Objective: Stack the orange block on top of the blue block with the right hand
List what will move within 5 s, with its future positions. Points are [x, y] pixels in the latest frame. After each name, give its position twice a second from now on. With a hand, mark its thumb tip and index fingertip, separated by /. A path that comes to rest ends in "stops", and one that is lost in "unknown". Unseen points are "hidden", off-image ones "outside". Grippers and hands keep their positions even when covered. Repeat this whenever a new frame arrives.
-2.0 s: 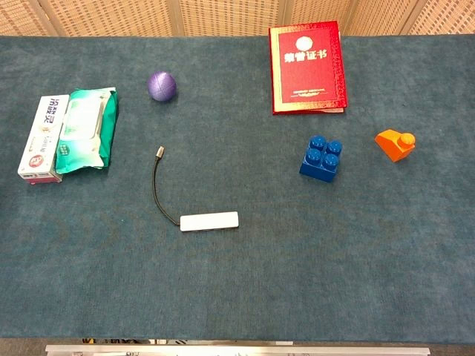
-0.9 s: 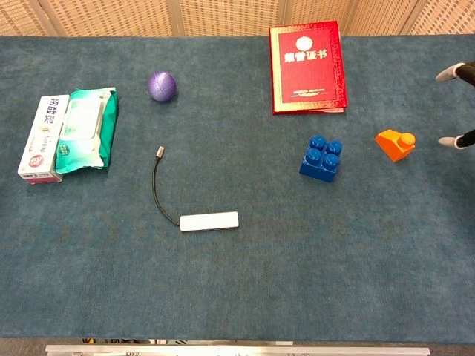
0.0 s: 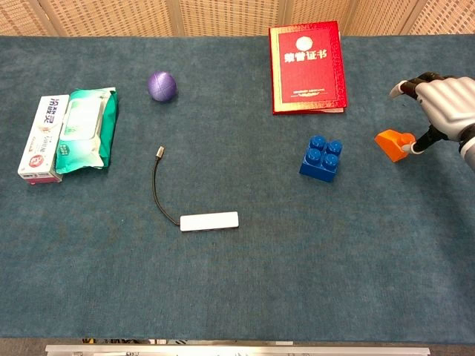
orange block: [395, 145] [395, 145] [396, 145] [401, 144] [403, 143] [403, 143] [403, 143] [404, 143] [401, 138] [387, 123] [363, 113]
five-fingered robot hand: [403, 148]/[390, 96] [391, 151]/[378, 100] [396, 152]/[384, 104] [411, 153]/[400, 105] [417, 156]/[409, 108] [413, 159]/[410, 122] [413, 154]/[412, 128] [412, 151]/[411, 130] [409, 146]/[408, 126] [395, 131]/[393, 109] [372, 122]/[369, 100]

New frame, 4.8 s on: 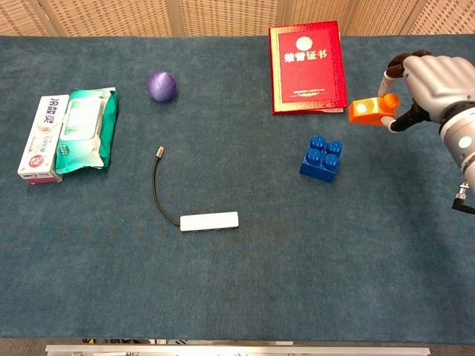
orange block: [373, 111] [347, 116] [333, 128] [334, 129] [338, 130] [337, 133] [333, 137] [332, 138] stops
five-fingered robot hand: [383, 119]/[380, 97] [355, 126]/[353, 103] [341, 137]/[341, 115] [341, 139]/[343, 116] [344, 139]/[347, 118] [343, 141]/[346, 120] [340, 145]/[343, 123] [339, 146]/[341, 125] [339, 147]/[340, 126] stops

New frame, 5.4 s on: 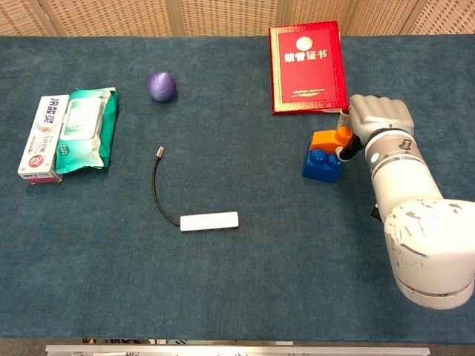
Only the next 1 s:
five-fingered robot hand: [338, 150]/[340, 129] [353, 139]/[354, 86] [418, 130]/[418, 73]

